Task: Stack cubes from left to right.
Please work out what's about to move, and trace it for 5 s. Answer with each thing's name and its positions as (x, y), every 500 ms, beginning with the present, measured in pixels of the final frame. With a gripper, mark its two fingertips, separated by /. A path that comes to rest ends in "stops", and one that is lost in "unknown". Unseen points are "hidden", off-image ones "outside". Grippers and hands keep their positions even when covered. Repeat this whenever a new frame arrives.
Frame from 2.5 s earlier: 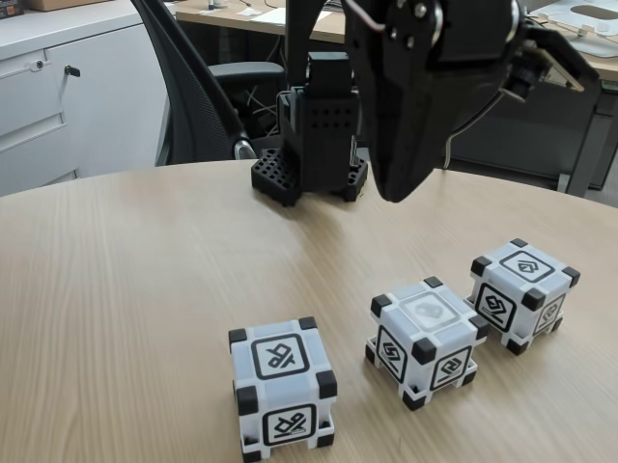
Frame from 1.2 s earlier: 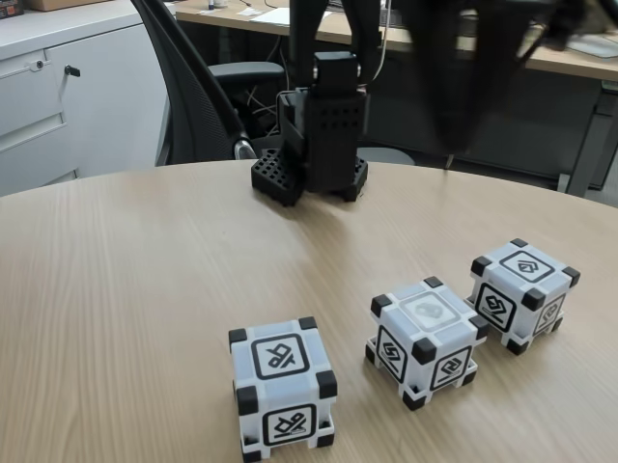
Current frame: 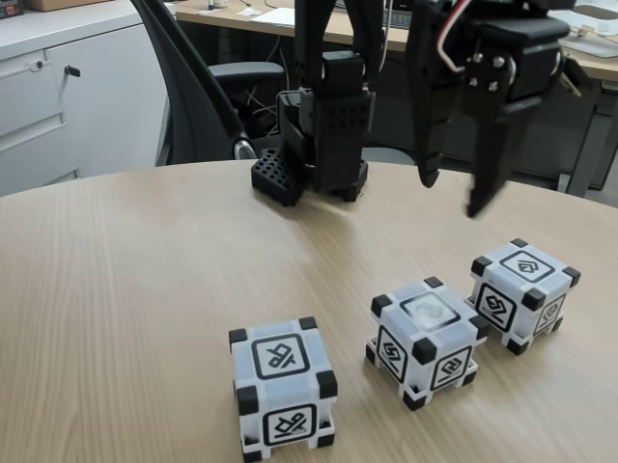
white cube with black corners: (522, 296) (522, 296) (522, 296) (522, 296) (522, 296) (522, 296) (521, 295) (519, 294) (518, 292) (540, 284) (560, 192)
gripper: (431, 188)/(448, 202) (431, 189)/(486, 232) (447, 219)/(505, 265) (494, 231)/(565, 276) (489, 242)/(559, 297) (484, 248)/(549, 307) (487, 267)/(549, 326) (480, 271)/(537, 328) (482, 273)/(520, 310) (501, 269)/(544, 305) (528, 196)/(582, 220)

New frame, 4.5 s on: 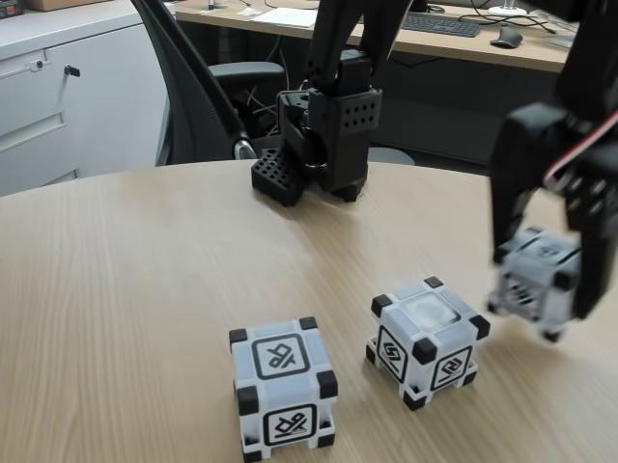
white cube with black corners: (540, 284) (560, 192) (526, 154) (399, 170) (341, 169) (342, 186) (299, 203) (274, 223) (266, 247) (259, 269) (251, 285)
gripper: (501, 269)/(544, 305) (528, 196)/(582, 220) (491, 162)/(542, 182) (378, 175)/(408, 201) (324, 176)/(339, 203) (325, 199)/(339, 226) (290, 215)/(290, 248) (274, 223)/(269, 257) (276, 243)/(262, 282) (274, 264)/(256, 305) (270, 284)/(250, 327)

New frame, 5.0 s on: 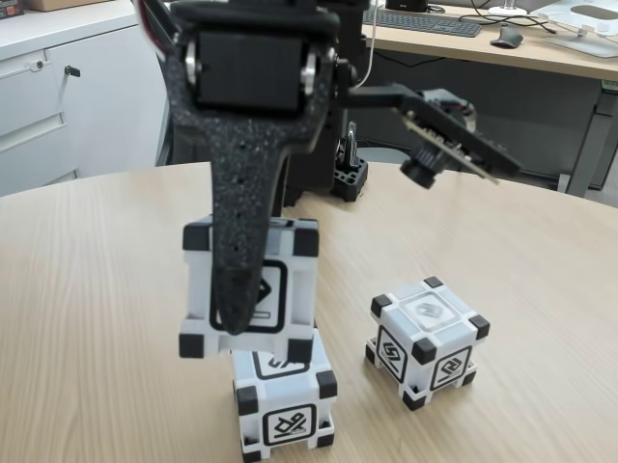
white cube with black corners: (251, 285) (263, 300) (267, 301) (275, 304) (277, 321) (292, 327) (297, 327) stops
gripper: (270, 284)/(250, 327) (278, 289)/(260, 335) (280, 290)/(262, 336) (290, 291)/(276, 337) (289, 291)/(271, 354) (293, 273)/(283, 353) (351, 261)/(379, 357) (348, 261)/(409, 353) (383, 259)/(467, 344) (402, 270)/(482, 355) (396, 283)/(466, 370)

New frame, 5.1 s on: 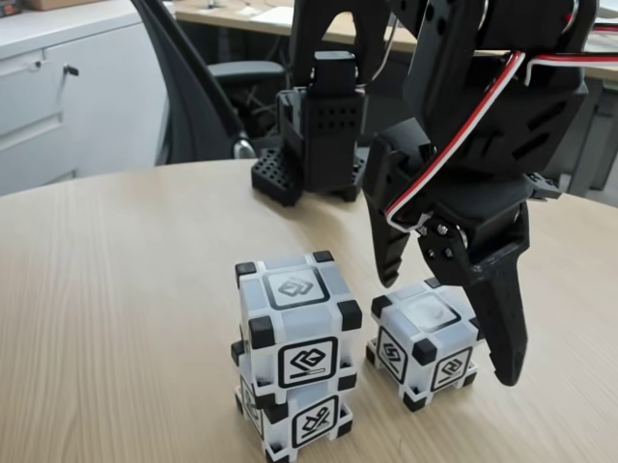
white cube with black corners: (426, 342) (426, 342) (413, 328) (430, 308) (467, 273) (520, 194) (490, 159) (401, 157) (321, 157) (273, 155) (268, 175)
gripper: (396, 284)/(463, 370) (393, 294)/(451, 375) (386, 299)/(423, 354) (385, 299)/(414, 343) (443, 270)/(486, 310) (477, 194)/(529, 220) (457, 175)/(508, 196) (388, 181)/(422, 205) (313, 181)/(329, 207) (273, 179)/(279, 205) (268, 196)/(274, 222)

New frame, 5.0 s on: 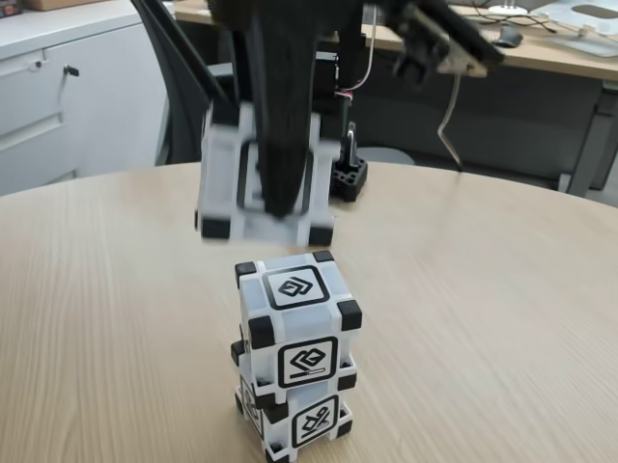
white cube with black corners: (297, 326) (297, 326) (297, 326) (297, 326) (297, 326) (300, 325) (309, 321) (307, 327) stops
white cube with black corners: (268, 175) (291, 179) (313, 182) (318, 210) (317, 212) (316, 211) (319, 218) (307, 243) stops
gripper: (268, 196)/(274, 222) (273, 204)/(276, 232) (307, 206)/(312, 234) (319, 221)/(322, 254) (319, 221)/(321, 255) (316, 221)/(319, 255) (314, 227)/(319, 263) (312, 229)/(324, 306) (311, 224)/(343, 319) (342, 187)/(399, 254) (414, 184)/(497, 238)

